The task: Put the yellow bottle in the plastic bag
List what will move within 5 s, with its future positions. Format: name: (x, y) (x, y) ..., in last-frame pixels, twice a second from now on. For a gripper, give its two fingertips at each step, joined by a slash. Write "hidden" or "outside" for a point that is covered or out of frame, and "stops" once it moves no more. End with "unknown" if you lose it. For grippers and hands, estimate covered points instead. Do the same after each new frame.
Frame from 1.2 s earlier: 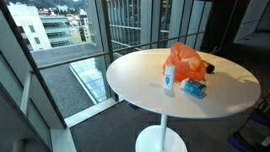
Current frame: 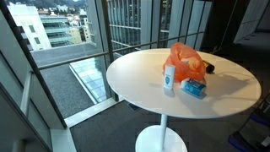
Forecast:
yellow bottle: (207, 66) (207, 66) (207, 66) (207, 66) (207, 66) (207, 66) (207, 66) (208, 66) (208, 66) (209, 62) (210, 55)
black robot gripper: outside outside (241, 37)/(251, 35) (232, 42)/(243, 41) (222, 47)/(235, 47) (214, 53)/(227, 52) (210, 57)/(222, 57) (209, 61)/(219, 61) (207, 65)/(217, 65) (208, 63)/(217, 63) (210, 57)/(218, 57)

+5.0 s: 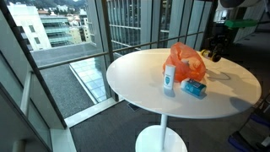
yellow bottle: (210, 55) (208, 55) (205, 55) (203, 55) (201, 60) (199, 63) (196, 63) (194, 63) (192, 65) (192, 68) (192, 68)
black robot gripper: (210, 57)/(218, 57) (208, 57)/(216, 56) (207, 56)/(214, 55) (205, 56)/(211, 54) (204, 61)/(210, 59) (201, 64)/(207, 62) (197, 63)/(203, 63) (192, 63)/(199, 63) (190, 63)/(200, 63) (189, 62)/(202, 62) outside

